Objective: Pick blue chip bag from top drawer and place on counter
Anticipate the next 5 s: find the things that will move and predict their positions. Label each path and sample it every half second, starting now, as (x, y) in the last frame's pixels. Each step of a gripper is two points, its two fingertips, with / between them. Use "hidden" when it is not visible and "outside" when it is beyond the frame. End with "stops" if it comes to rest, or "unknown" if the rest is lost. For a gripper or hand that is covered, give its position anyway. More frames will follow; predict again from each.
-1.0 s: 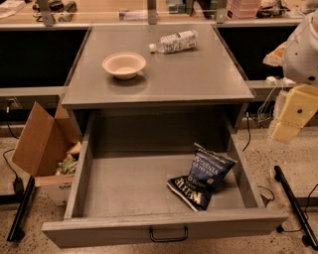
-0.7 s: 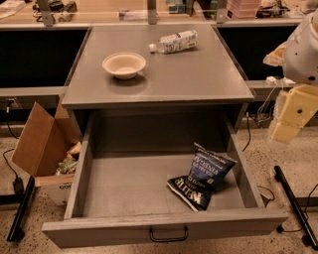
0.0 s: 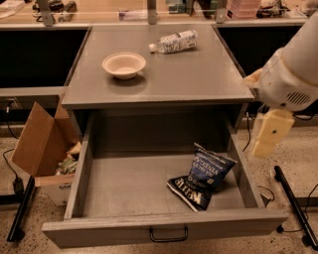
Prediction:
blue chip bag: (202, 177) (202, 177) (202, 177) (202, 177) (202, 177) (201, 178) (200, 181) (199, 156) (205, 134) (207, 117) (209, 93)
robot gripper: (255, 160)/(243, 82) (237, 178)/(223, 107) (229, 192)/(213, 129) (222, 196)/(208, 138) (216, 191)/(205, 144) (211, 184)/(204, 149) (207, 173)/(205, 153) (210, 150)/(211, 133) (220, 129)/(225, 112) (222, 113)/(228, 96) (224, 90)/(232, 74)

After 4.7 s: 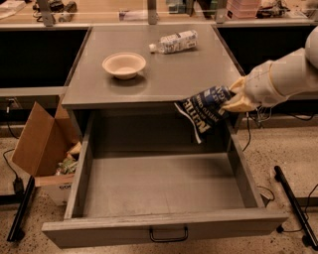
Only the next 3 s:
blue chip bag: (208, 111) (210, 83) (212, 67) (211, 64) (210, 62) stops
robot gripper: (223, 107)/(229, 91) (225, 81)/(233, 66) (225, 66)/(236, 53) (222, 64)/(233, 53) (219, 63)/(232, 53) (217, 64)/(231, 52) (215, 69)/(233, 50)

